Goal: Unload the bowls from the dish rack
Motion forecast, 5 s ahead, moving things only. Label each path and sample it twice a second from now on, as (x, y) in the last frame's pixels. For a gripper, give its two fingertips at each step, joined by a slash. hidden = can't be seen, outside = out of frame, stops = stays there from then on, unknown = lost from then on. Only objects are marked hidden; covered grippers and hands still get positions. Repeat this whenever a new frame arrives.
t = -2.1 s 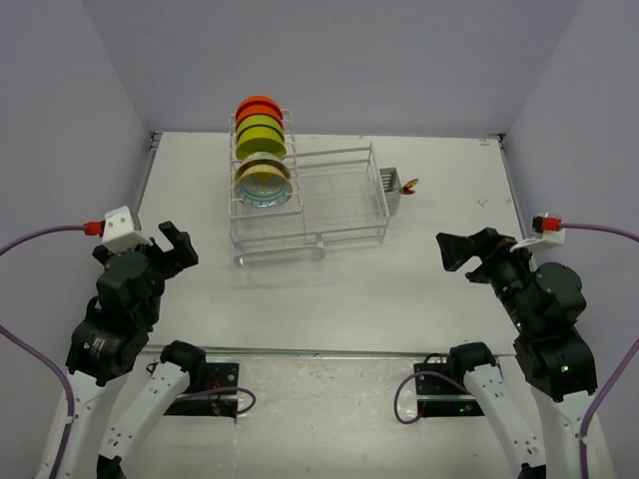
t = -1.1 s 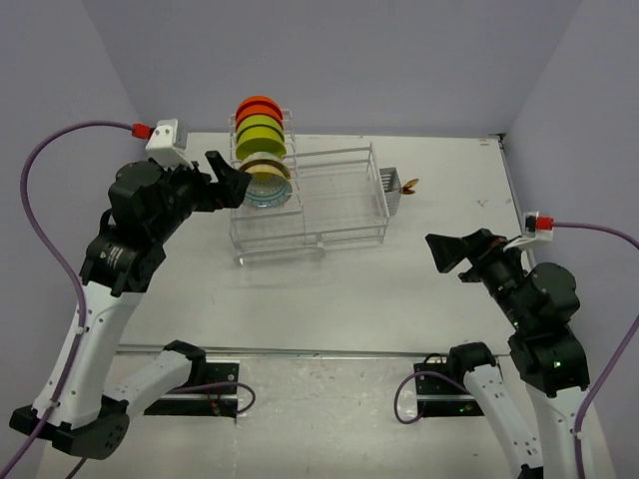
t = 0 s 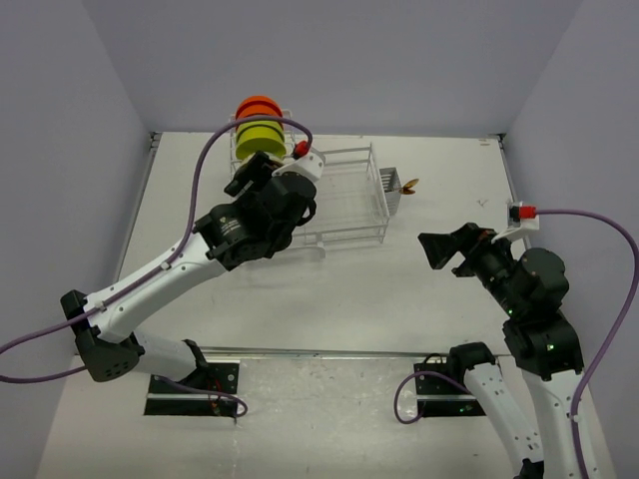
blue and yellow patterned bowl: (264, 186) (264, 186) (264, 185) (266, 185) (266, 185) (266, 185) (266, 185) (266, 185) (266, 185) hidden (295, 191)
robot's left gripper: (239, 172)/(267, 189) (253, 166)/(269, 179) (251, 162)/(255, 166) (249, 163)/(252, 165) (250, 167)/(251, 169) (253, 170)/(253, 171) (253, 173)/(254, 173) (254, 173)/(254, 173) (253, 173)/(253, 173) (256, 175)/(256, 175) (273, 184)/(273, 184)
robot's right gripper: (422, 233)/(452, 235) (423, 235)/(453, 236) (423, 235)/(454, 236) (423, 237)/(454, 237) (424, 236)/(456, 237) (425, 236)/(456, 237) (425, 236)/(457, 238) (421, 233)/(450, 233) (395, 227)/(419, 223) (343, 210)/(360, 204) (310, 203)/(329, 201)

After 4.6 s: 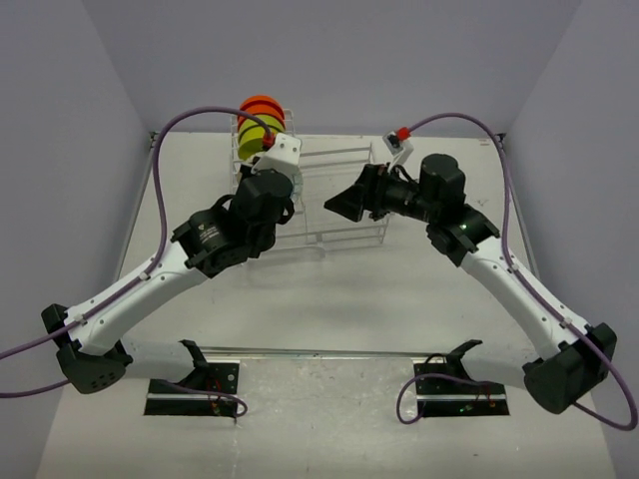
blue and yellow patterned bowl: (280, 186) (300, 192) (334, 197) (422, 198) (463, 200) (458, 203) stops
robot's left gripper: (257, 177)/(257, 177) (277, 185)/(277, 185) (288, 183)/(301, 187) (204, 174)/(253, 171) (196, 193)/(244, 193) (184, 197)/(232, 196) (212, 191)/(257, 201) (227, 158)/(263, 176) (255, 154)/(269, 165) (249, 154)/(249, 154) (251, 153)/(251, 153)
robot's right gripper: (326, 204)/(344, 199) (314, 201)/(327, 200) (339, 199)/(340, 199) (483, 204)/(484, 205) (477, 211)/(478, 212) (465, 206)/(474, 217) (480, 168)/(499, 192) (447, 177)/(476, 192) (456, 195)/(490, 202) (464, 206)/(502, 207) (464, 206)/(502, 208)

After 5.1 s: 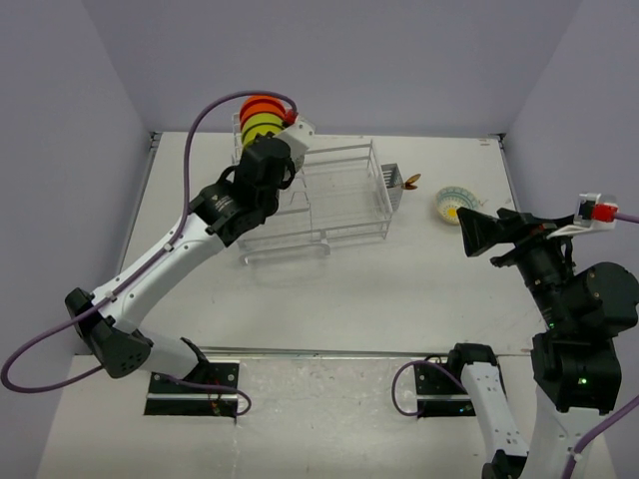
white bowl with orange flower: (279, 165) (323, 176) (359, 188) (372, 188) (470, 178) (466, 183) (459, 193) (459, 201) stops
robot's left gripper: (256, 153)/(256, 153) (281, 161)/(281, 161) (338, 182)/(338, 182) (340, 181)/(349, 183) (196, 168)/(243, 171) (190, 179)/(238, 184) (203, 178)/(250, 185) (196, 152)/(247, 159) (241, 129)/(275, 149) (241, 119)/(266, 137) (252, 127)/(258, 131)
robot's right gripper: (463, 206)/(500, 207) (420, 186)/(446, 187) (382, 180)/(397, 178) (393, 184)/(394, 184) (499, 194)/(499, 194) (474, 200)/(475, 201) (469, 204)/(471, 207) (467, 183)/(489, 208) (423, 195)/(451, 208) (420, 207)/(448, 216) (421, 207)/(449, 214)

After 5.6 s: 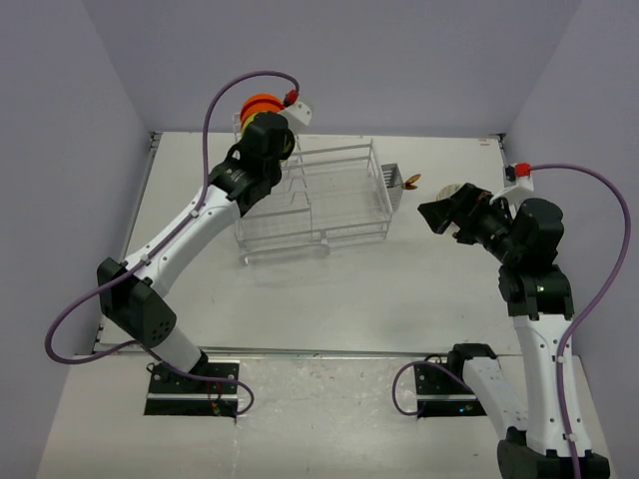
green bowl: (270, 144) (284, 154) (328, 166) (348, 185) (382, 252) (381, 268) (379, 274) stops
robot's left gripper: (253, 134)/(253, 134) (261, 139)/(261, 139) (304, 154)/(304, 154) (329, 177)/(329, 177) (222, 151)/(269, 162) (217, 153)/(264, 161) (225, 148)/(266, 165) (241, 125)/(268, 142) (255, 128)/(265, 135) (252, 131)/(252, 131) (247, 129)/(247, 129)
robot's right gripper: (422, 206)/(450, 212) (404, 203)/(428, 207) (350, 186)/(379, 181) (373, 184)/(374, 184) (404, 253)/(405, 253) (396, 281)/(397, 281) (393, 267)/(423, 275) (410, 244)/(439, 250) (404, 249)/(434, 253) stops

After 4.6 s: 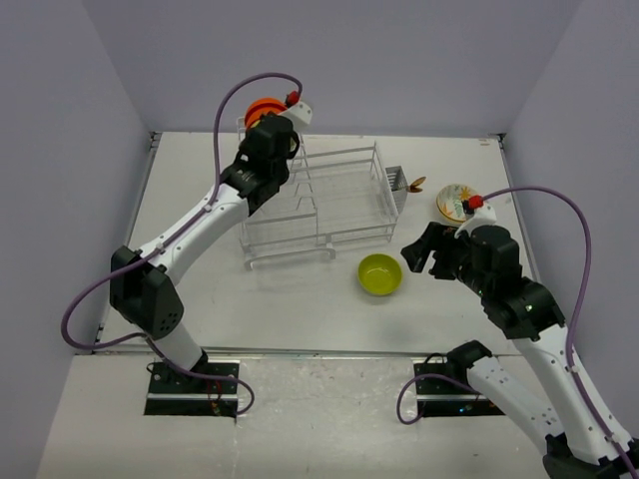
green bowl: (271, 137) (275, 134) (309, 149) (349, 174) (368, 206) (383, 261) (378, 268) stops
robot's left gripper: (252, 132)/(252, 132) (248, 129)/(248, 129) (284, 139)/(284, 139) (332, 174)/(332, 174) (297, 166)/(337, 177) (195, 144)/(245, 144) (198, 158)/(245, 163) (196, 154)/(242, 164) (243, 120)/(275, 141) (248, 101)/(268, 114) (252, 114)/(253, 115)
robot's right gripper: (403, 250)/(433, 253) (399, 250)/(429, 253) (368, 219)/(397, 217) (373, 178)/(385, 177) (400, 207)/(401, 207) (399, 267)/(400, 267) (394, 272)/(396, 272) (386, 255)/(421, 257) (402, 242)/(436, 241) stops

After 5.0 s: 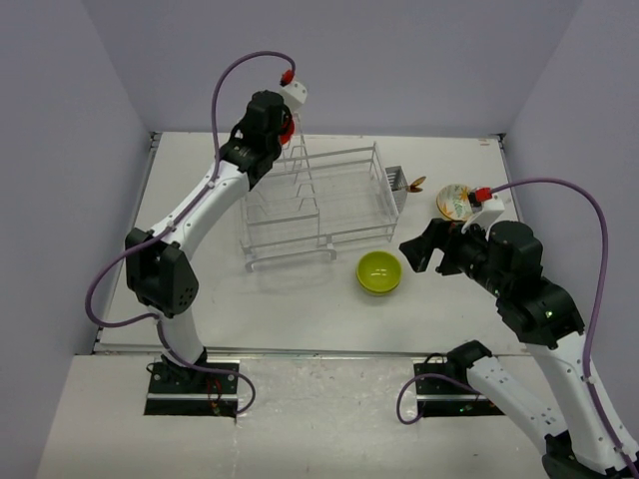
orange bowl: (271, 127) (277, 125) (299, 126) (371, 195) (401, 214) (435, 237) (426, 249) stops
robot's left gripper: (252, 114)/(253, 115) (251, 111)/(251, 111) (277, 121)/(277, 121) (357, 191)/(357, 191) (342, 182)/(378, 199) (241, 131)/(290, 135) (247, 121)/(293, 124) (256, 124)/(293, 110) (270, 136)/(284, 102) (262, 108)/(268, 80) (269, 95)/(269, 95)
robot's right gripper: (402, 244)/(436, 242) (400, 245)/(434, 241) (385, 225)/(416, 222) (392, 196)/(409, 195) (411, 203)/(414, 203) (446, 253)/(448, 254) (433, 262)/(439, 267) (450, 217)/(479, 239) (444, 219)/(472, 236) (441, 221)/(470, 236) (440, 222)/(469, 236)

